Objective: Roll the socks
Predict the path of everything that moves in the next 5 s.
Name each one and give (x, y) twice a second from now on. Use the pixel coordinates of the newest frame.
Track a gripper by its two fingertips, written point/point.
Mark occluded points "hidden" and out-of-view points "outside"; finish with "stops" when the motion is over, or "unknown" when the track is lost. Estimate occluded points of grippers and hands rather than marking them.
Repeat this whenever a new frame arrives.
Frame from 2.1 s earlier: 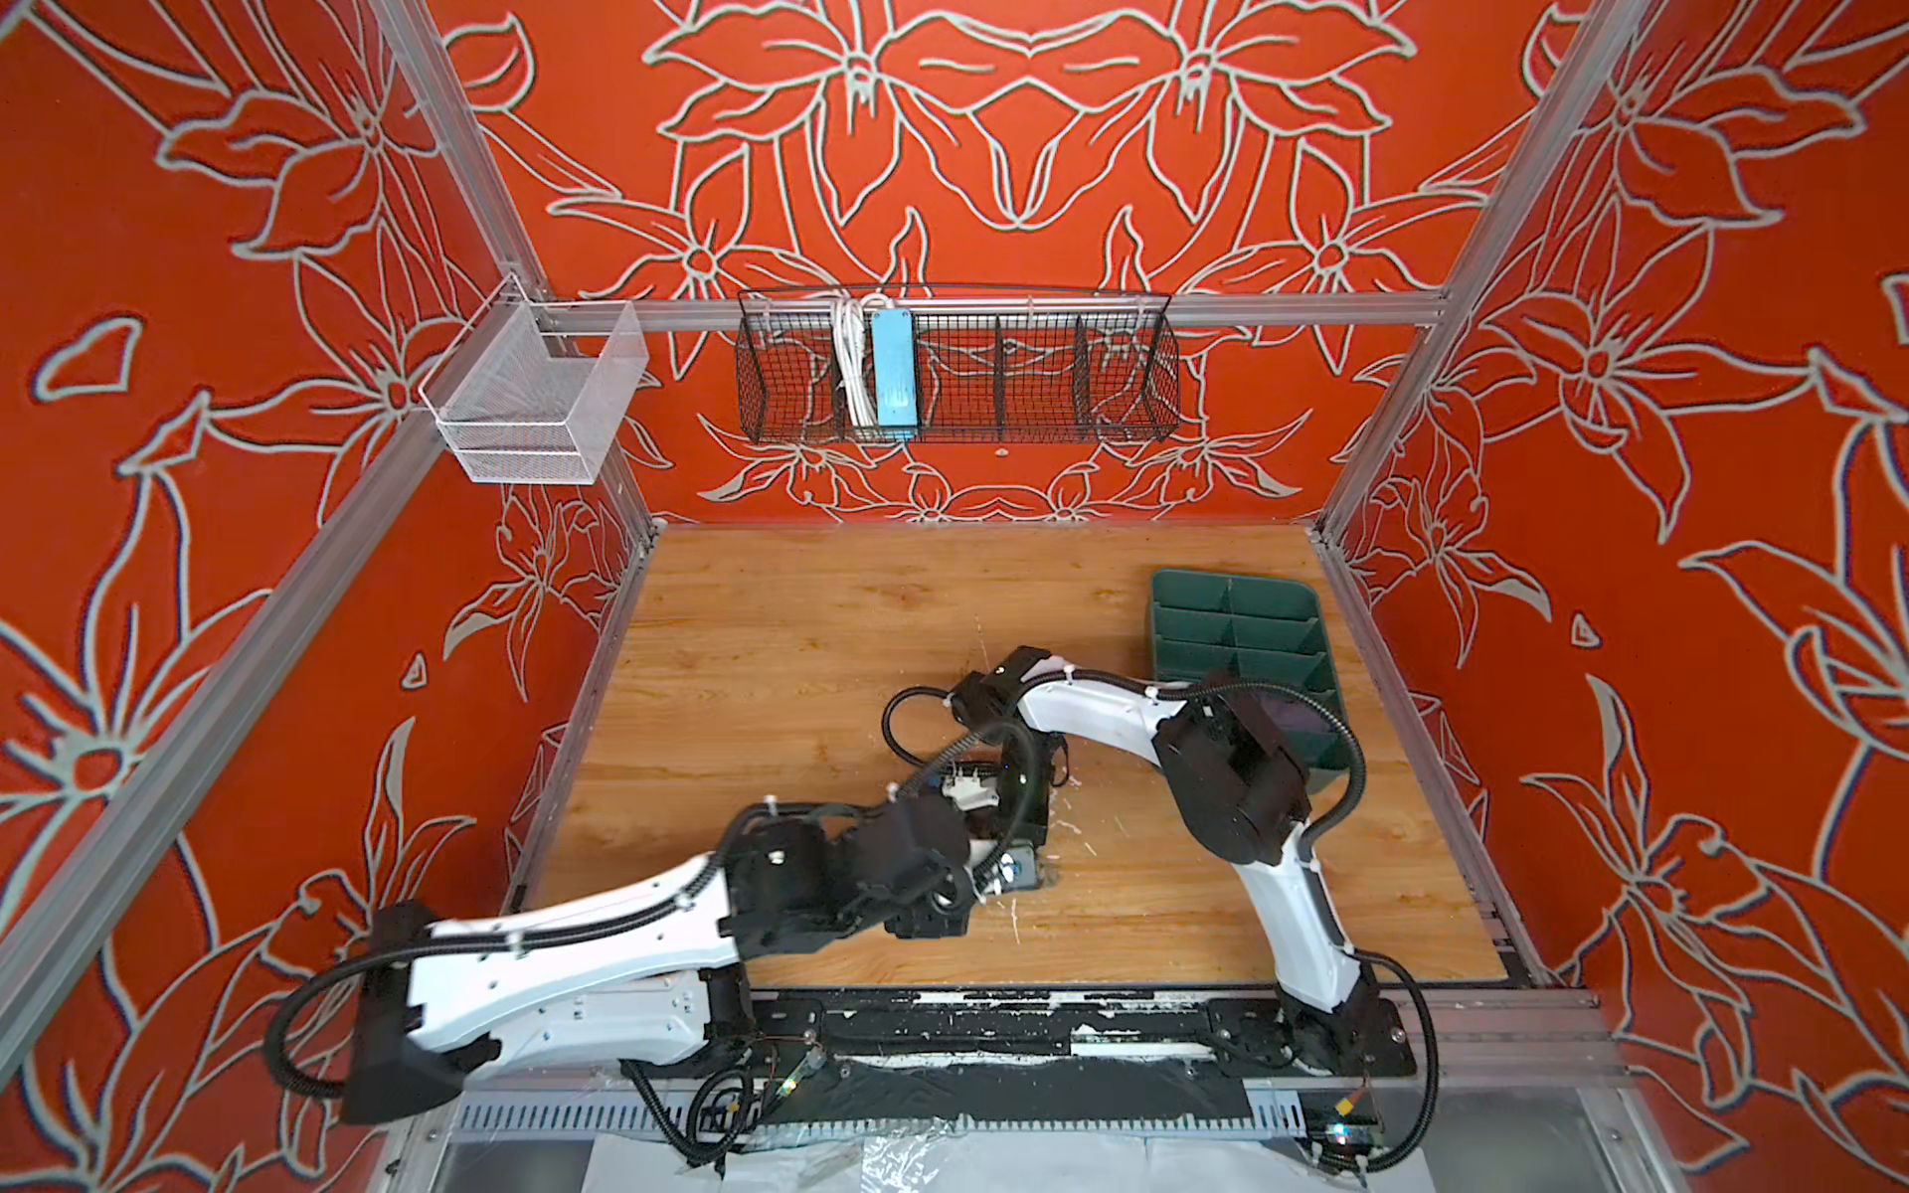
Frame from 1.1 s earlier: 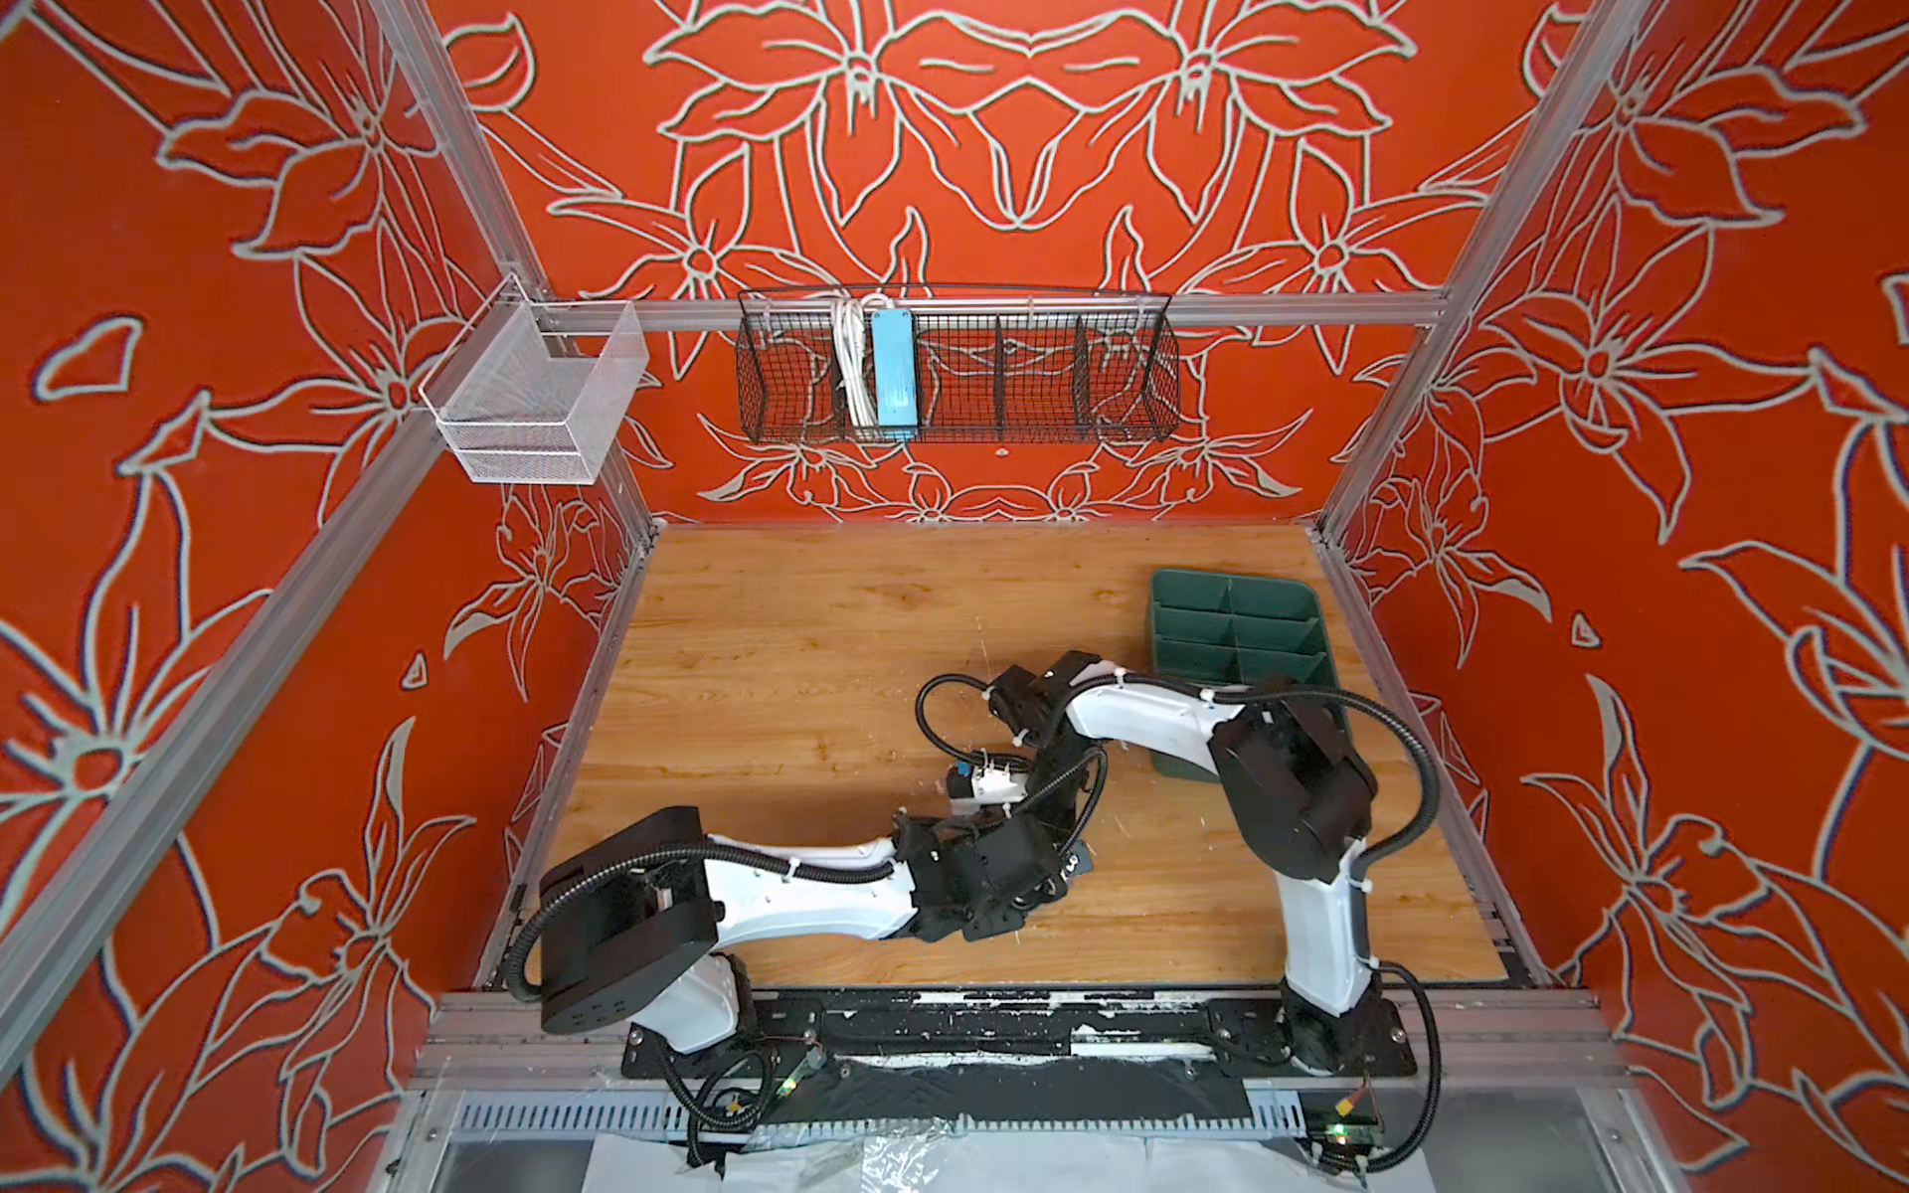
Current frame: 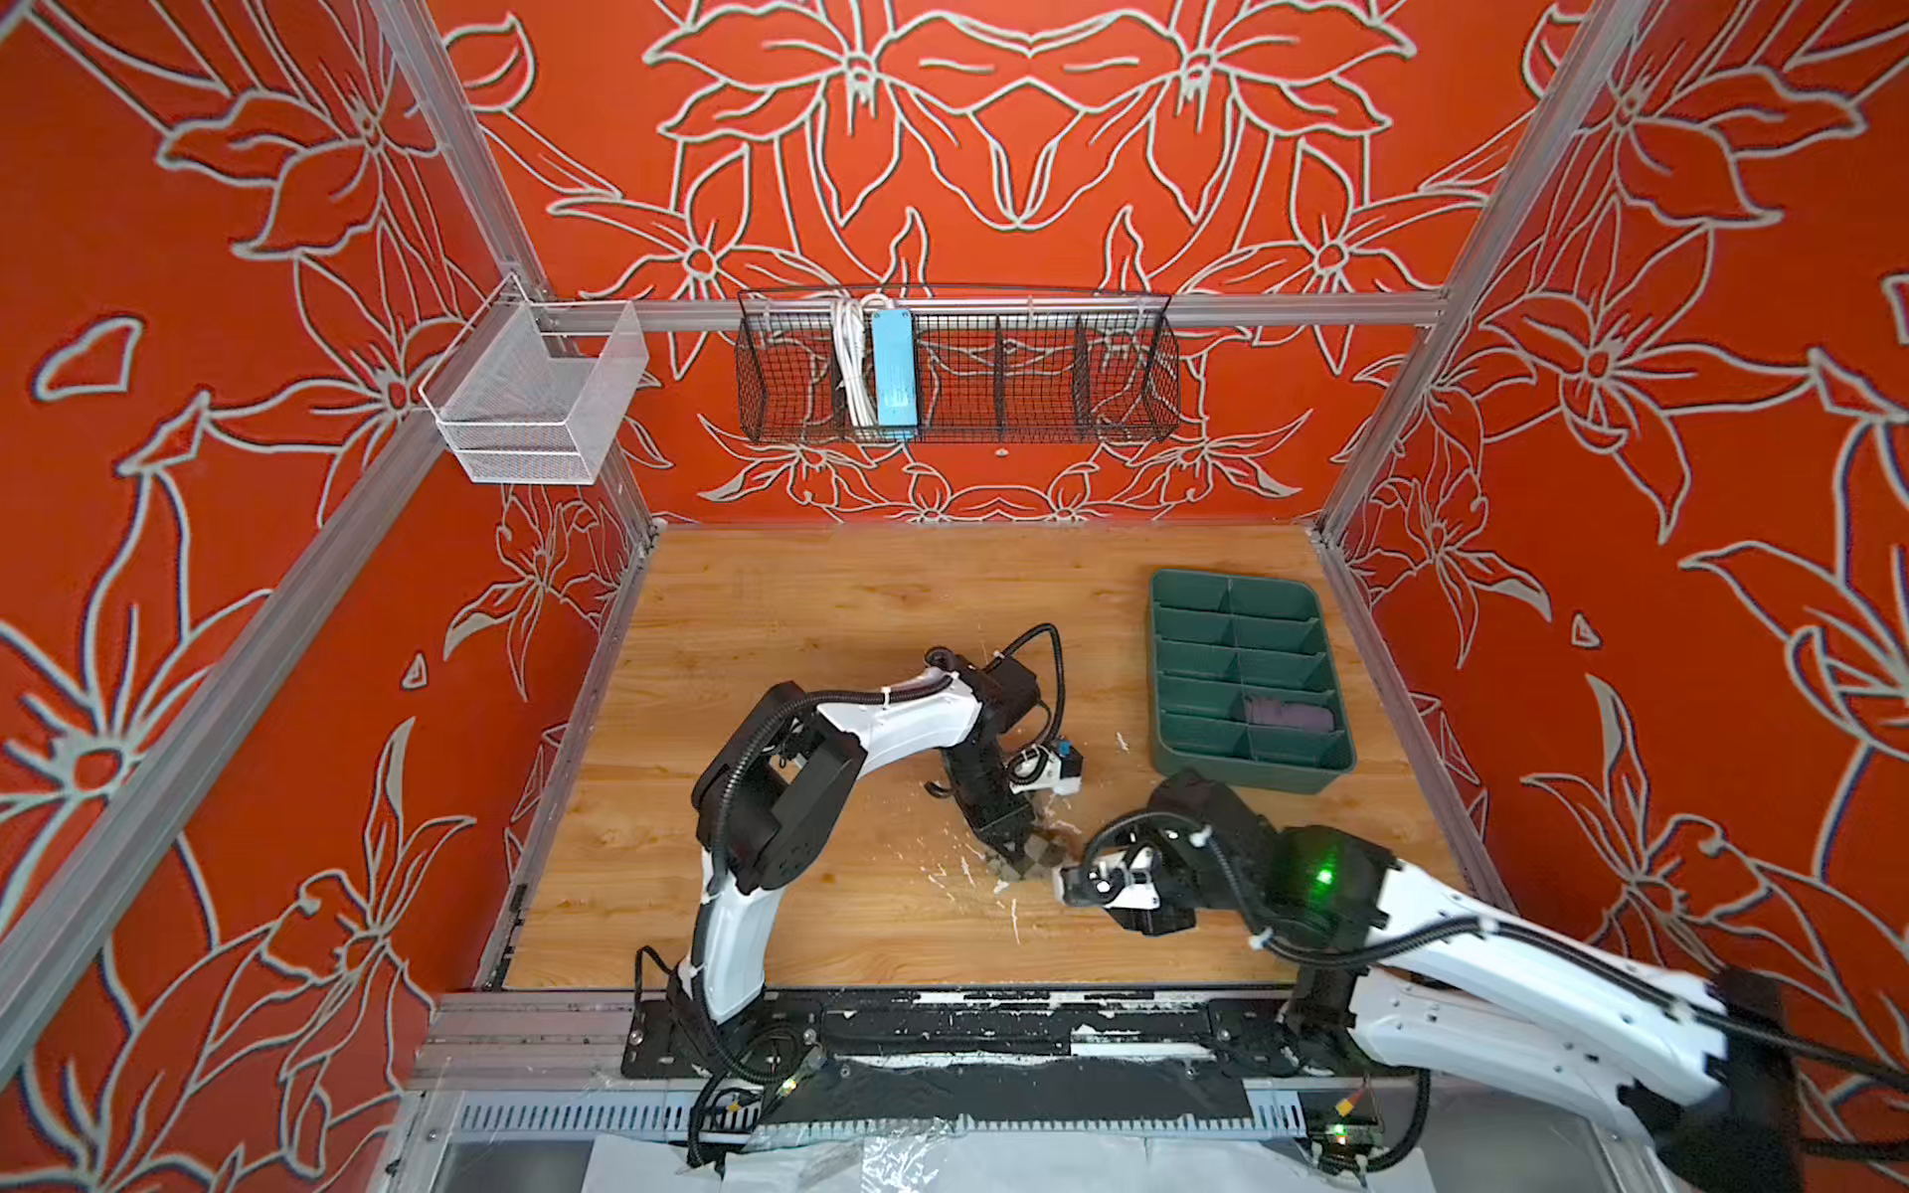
left gripper: (1011, 865)/(1032, 853) (996, 843)/(1017, 833) (972, 795)/(997, 781) (1000, 803)/(1024, 796) (1028, 810)/(1052, 802) (1033, 794)/(1057, 786) (1058, 761)/(1082, 746) (979, 825)/(1003, 808) (1037, 910)/(1040, 885) (1080, 901)/(1072, 877) (1083, 880)/(1074, 857)
right gripper: (1065, 895)/(1068, 868) (1015, 882)/(1018, 855) (1008, 873)/(1018, 846) (1008, 869)/(1020, 844) (1015, 877)/(1025, 854) (998, 880)/(1012, 863) (1009, 880)/(1033, 889) (1028, 882)/(1055, 891) (1044, 866)/(1068, 866) (1054, 852)/(1078, 847) (1070, 840)/(1092, 832)

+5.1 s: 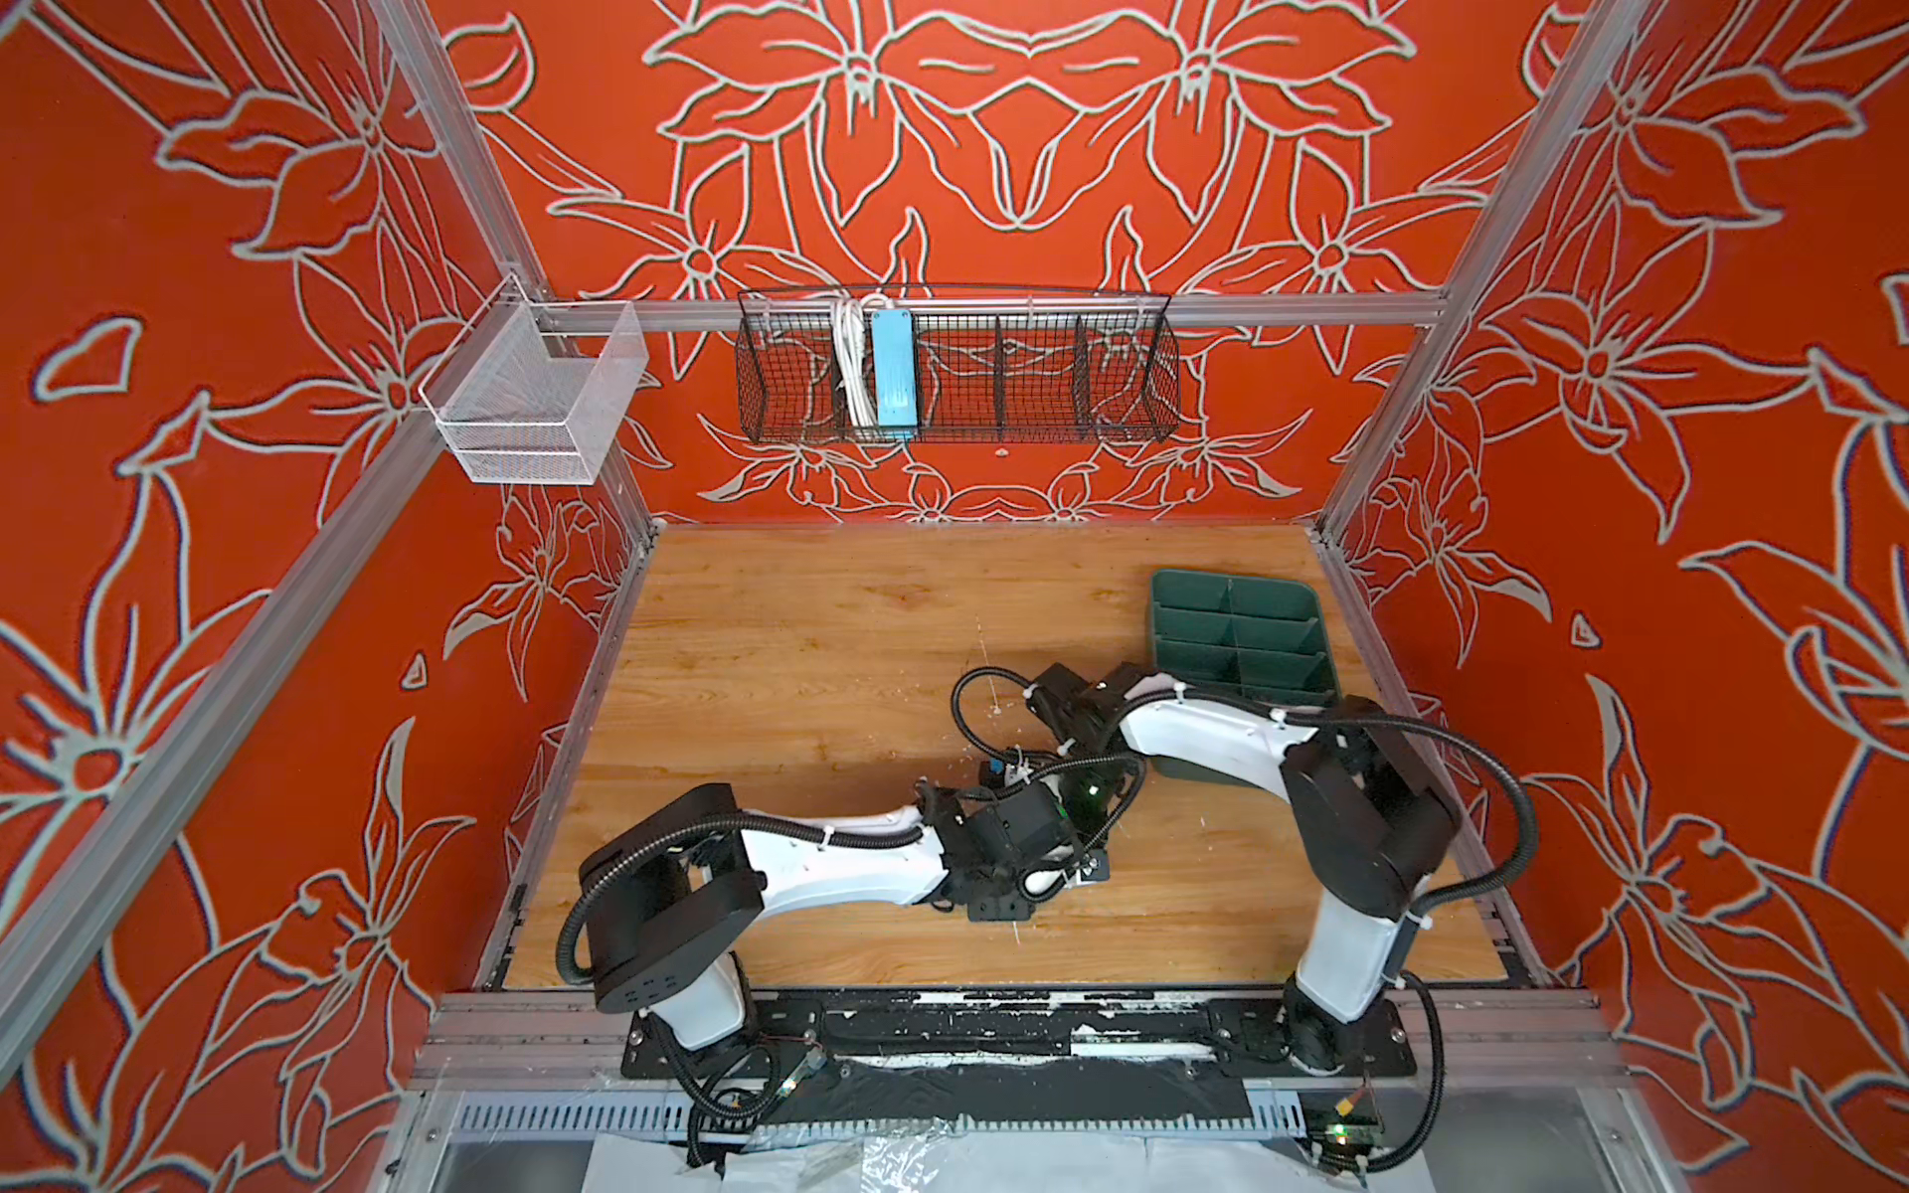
brown argyle sock: (1065, 850) (1050, 850) (1038, 844) (1041, 835) (1029, 847) (1029, 856) (1025, 852) (1040, 846) (1056, 838) (1062, 825) (1062, 821)
left gripper: (1083, 877)/(1074, 853) (1062, 877)/(1050, 856) (1008, 865)/(1029, 853) (1014, 856)/(1035, 844) (996, 838)/(1017, 829) (978, 793)/(1008, 778) (952, 811)/(964, 782) (1044, 879)/(1034, 853) (1092, 862)/(1080, 838) (1087, 849)/(1080, 827) (1046, 848)/(1059, 831)
right gripper: (1074, 838)/(1095, 829) (1136, 793)/(1181, 820) (1193, 832)/(1238, 865) (1032, 928)/(1032, 901) (993, 895)/(999, 868) (1014, 880)/(1029, 859) (1018, 862)/(1046, 863) (1034, 839)/(1058, 835) (1049, 814)/(1076, 811) (1074, 792)/(1103, 790) (1107, 833)/(1125, 811)

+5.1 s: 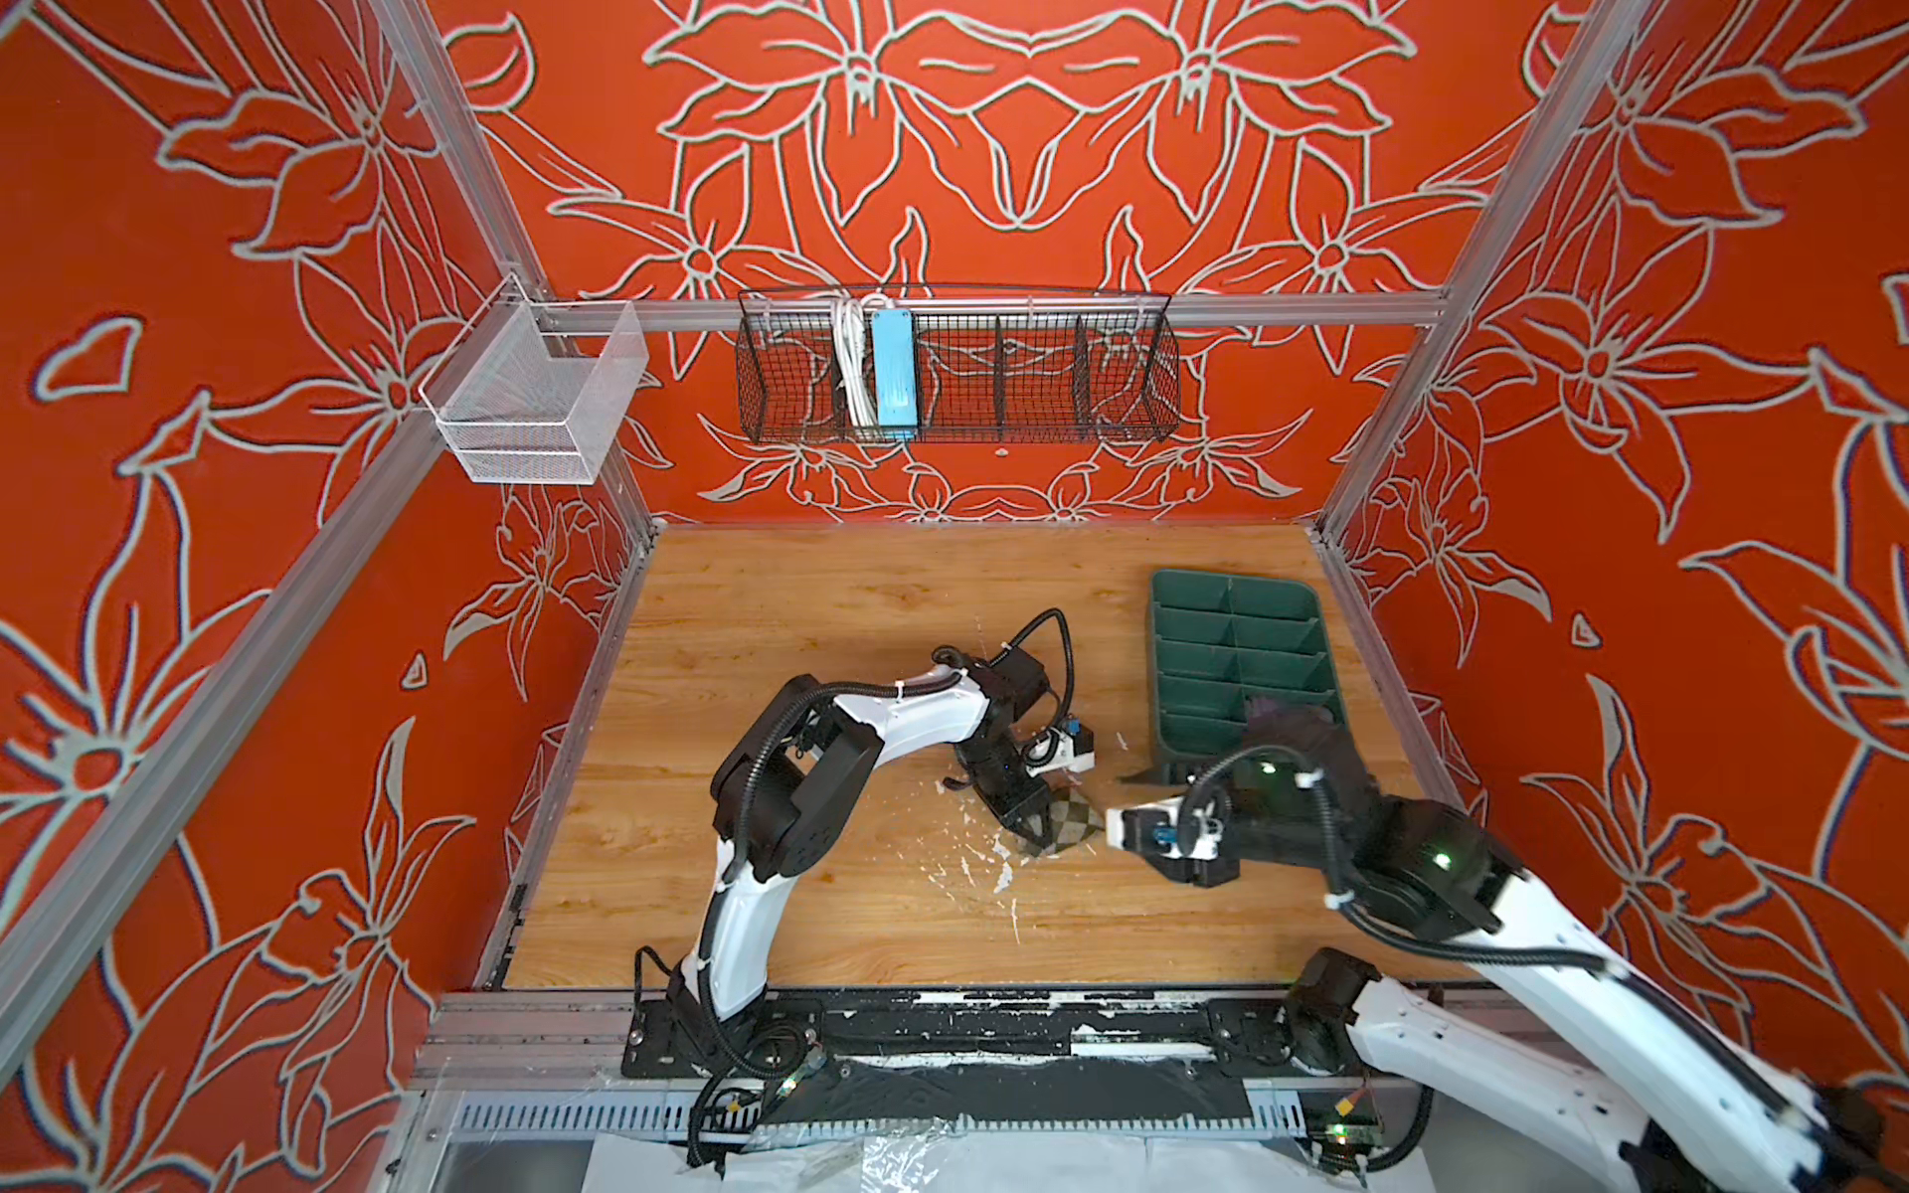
brown argyle sock: (1062, 820) (1042, 828) (1032, 825) (1029, 823) (1027, 819) (1069, 767) (1134, 691) (1181, 635) hidden hidden (958, 704)
green divided tray: (1247, 677) (1247, 677) (1247, 677) (1247, 677) (1247, 677) (1247, 677) (1247, 677) (1247, 677) (1240, 678) (1138, 694) (1037, 711)
purple rolled sock: (1289, 716) (1289, 716) (1289, 716) (1289, 716) (1289, 716) hidden hidden hidden hidden hidden (1074, 740)
left gripper: (1035, 847)/(1053, 832) (1012, 829)/(1033, 819) (1002, 824)/(1023, 814) (1003, 829)/(1024, 817) (998, 839)/(1019, 827) (971, 841)/(997, 817) (932, 836)/(967, 795) (904, 831)/(945, 777) (903, 826)/(942, 772) (886, 828)/(925, 770) (870, 829)/(909, 767)
right gripper: (1116, 844)/(1131, 817) (1035, 862)/(1044, 838) (1021, 850)/(1030, 825) (1019, 845)/(1030, 820) (1013, 844)/(1027, 820) (1053, 790)/(1065, 766) (1117, 709)/(1123, 686) (1167, 659)/(1170, 636) (1172, 693)/(1177, 669) (1071, 704)/(1076, 680) (971, 714)/(974, 690)

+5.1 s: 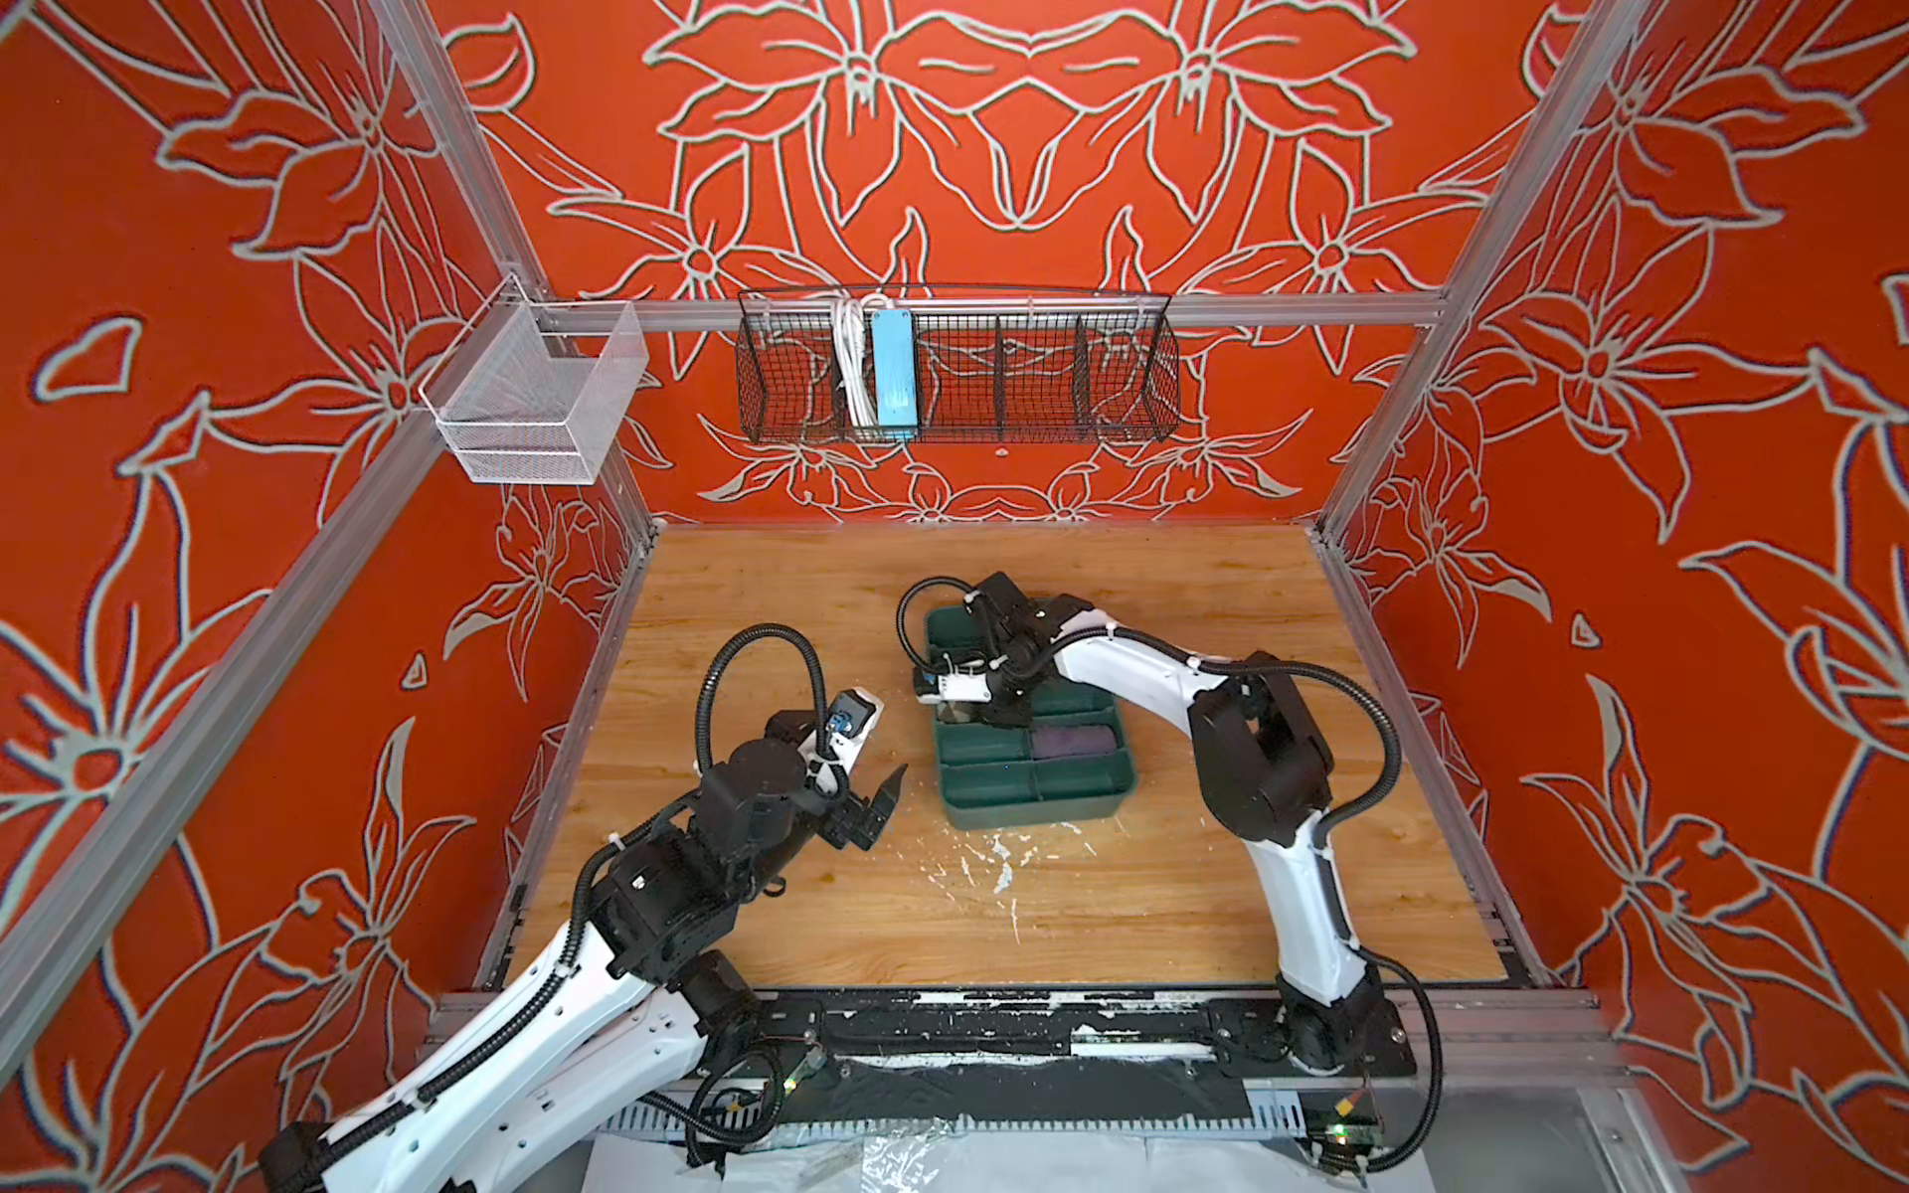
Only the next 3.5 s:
brown argyle sock: (958, 704) (940, 669) stops
green divided tray: (1023, 713) (996, 695) stops
purple rolled sock: (1074, 740) (1031, 727) stops
left gripper: (868, 829)/(907, 767) (868, 829)/(902, 767) (843, 803)/(874, 755) (812, 770)/(840, 741) (782, 737)/(806, 728) (793, 739)/(805, 717) (814, 749)/(811, 707) (814, 749)/(811, 707)
right gripper: (958, 716)/(960, 692) (935, 676)/(951, 662) (1010, 690)/(1044, 679) (1110, 718)/(1163, 708) (1209, 746)/(1283, 737) (1217, 745)/(1263, 721) (1202, 737)/(1208, 695) (1199, 740)/(1205, 698)

